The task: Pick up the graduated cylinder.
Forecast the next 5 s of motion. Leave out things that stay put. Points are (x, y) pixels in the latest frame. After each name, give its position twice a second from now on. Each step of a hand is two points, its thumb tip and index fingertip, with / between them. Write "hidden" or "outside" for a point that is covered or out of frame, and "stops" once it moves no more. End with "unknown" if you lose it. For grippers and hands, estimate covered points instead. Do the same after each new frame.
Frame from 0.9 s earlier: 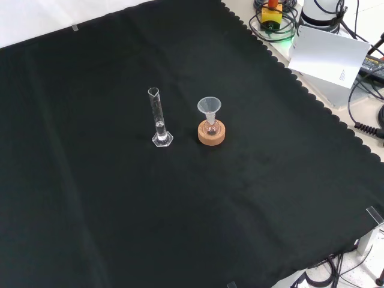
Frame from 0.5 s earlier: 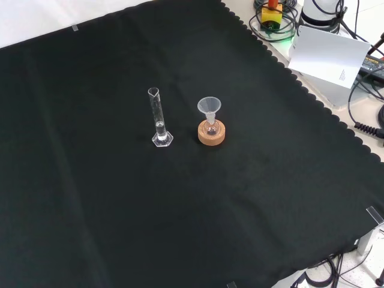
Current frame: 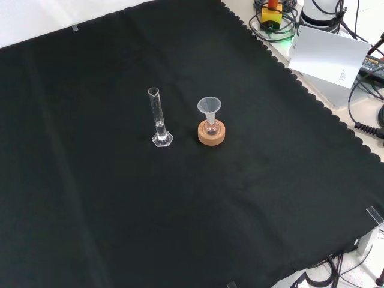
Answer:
white five-fingered robot hand: outside outside outside outside outside (167, 76)/(130, 77) (167, 81)/(131, 84) (168, 91)/(132, 95) (171, 96)/(135, 101) (174, 101)/(138, 107) (174, 107)/(140, 112)

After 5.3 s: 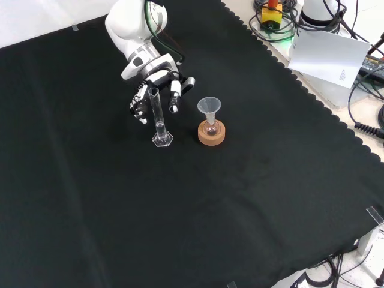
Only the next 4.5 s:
white five-fingered robot hand: (174, 111)/(140, 116) (173, 114)/(139, 118) (172, 117)/(139, 121) (171, 118)/(141, 122) (170, 118)/(142, 121) (170, 119)/(144, 121) (169, 119)/(145, 122) (169, 119)/(147, 121) (166, 116)/(147, 118) (163, 114)/(146, 116)

